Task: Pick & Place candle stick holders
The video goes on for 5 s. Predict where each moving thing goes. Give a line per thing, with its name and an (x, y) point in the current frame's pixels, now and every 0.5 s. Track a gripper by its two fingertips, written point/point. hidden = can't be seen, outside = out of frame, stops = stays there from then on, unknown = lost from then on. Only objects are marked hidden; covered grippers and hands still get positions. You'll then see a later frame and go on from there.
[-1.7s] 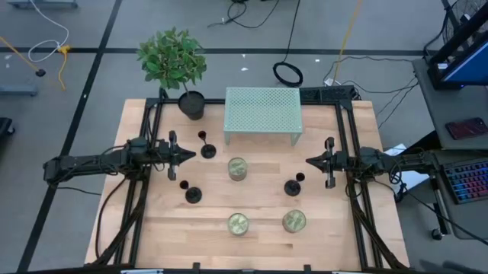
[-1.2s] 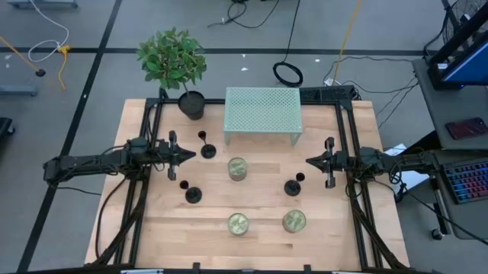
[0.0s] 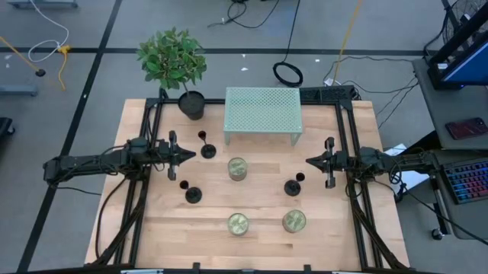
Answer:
robot's right gripper: (306, 161)/(306, 161) (306, 161)/(306, 161) (306, 161)/(306, 161) (306, 161)/(306, 161) (306, 161)/(306, 161) (306, 161)/(306, 161) (306, 160)/(306, 160) (309, 154)/(309, 154) (309, 157)/(309, 157) (304, 171)/(303, 162) (299, 176)/(298, 163)

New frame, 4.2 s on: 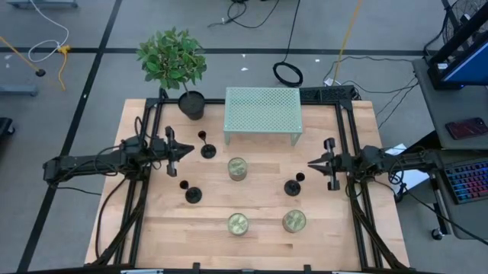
black candlestick holder: (294, 184) (294, 184) (294, 184) (294, 184) (294, 184) (294, 184) (294, 184) (294, 179) (280, 158) (280, 131) (284, 104)
robot's right gripper: (308, 165)/(307, 163) (301, 174)/(300, 163) (299, 175)/(298, 161) (301, 173)/(299, 159) (299, 179)/(297, 166) (296, 182)/(294, 169) (291, 183)/(290, 172) (289, 175)/(289, 174) (284, 147)/(284, 146) (270, 95)/(270, 94) (285, 72)/(285, 71)

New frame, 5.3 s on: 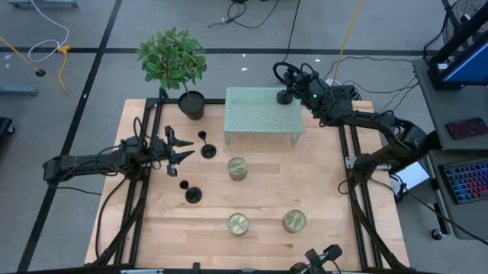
black candlestick holder: (207, 146) (207, 146) (207, 146) (207, 146) (207, 146) (207, 146) (207, 146) (208, 146) (209, 148) (220, 149) (237, 127)
robot's left gripper: (194, 144)/(195, 151) (195, 145)/(195, 152) (196, 147)/(196, 154) (197, 152)/(197, 159) (198, 146)/(200, 152) (200, 140)/(204, 146) (205, 138)/(209, 143) (210, 138)/(211, 139) (210, 142)/(211, 142) (226, 144)/(227, 145) (260, 113)/(260, 114)
robot's right gripper: (285, 72)/(285, 71) (283, 72)/(287, 70) (287, 76)/(294, 72) (293, 100)/(300, 96) (287, 133)/(292, 127) (284, 133)/(288, 126) (285, 131)/(289, 125) (288, 137)/(292, 130) (291, 134)/(295, 127) (292, 135)/(296, 128) (292, 139)/(295, 132)

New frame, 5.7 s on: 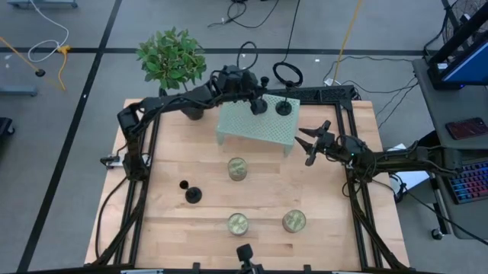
robot's left gripper: (267, 89)/(267, 90) (267, 89)/(268, 90) (265, 89)/(267, 93) (250, 89)/(253, 98) (220, 115)/(221, 124) (207, 138)/(206, 148) (200, 158)/(198, 167) (197, 173)/(194, 182) (191, 170)/(190, 178) (190, 181)/(188, 189) (190, 181)/(188, 189)

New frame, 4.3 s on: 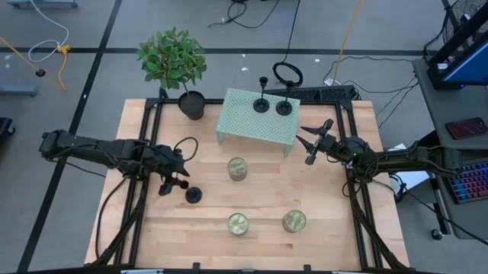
black candlestick holder: (191, 192) (190, 193) (190, 195) (189, 193) (190, 191) (189, 191) (189, 190) (201, 182) (224, 146) (239, 107) (239, 92)
robot's left gripper: (190, 177)/(188, 185) (189, 181)/(187, 190) (189, 185)/(187, 193) (188, 185)/(186, 192) (193, 185)/(191, 193) (195, 185)/(194, 194) (193, 184)/(192, 191) (204, 182)/(204, 183) (225, 144)/(226, 144) (242, 100)/(242, 100) (238, 89)/(239, 90)

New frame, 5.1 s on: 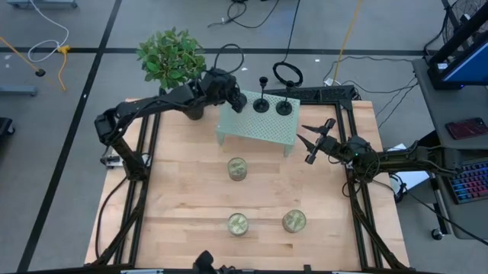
robot's left gripper: (238, 89)/(238, 89) (239, 90)/(240, 90) (238, 90)/(241, 92) (229, 91)/(232, 95) (223, 123)/(224, 128) (226, 159)/(226, 164) (233, 171)/(232, 176) (239, 172)/(238, 177) (237, 170)/(236, 175) (236, 169)/(236, 170) (236, 162)/(236, 162)
robot's right gripper: (297, 135)/(301, 127) (297, 135)/(301, 127) (297, 135)/(301, 127) (297, 135)/(301, 127) (295, 148)/(297, 140) (295, 169)/(293, 160) (295, 171)/(293, 161) (292, 162)/(292, 153) (291, 153)/(293, 144) (285, 155)/(287, 147) (285, 155)/(287, 147)

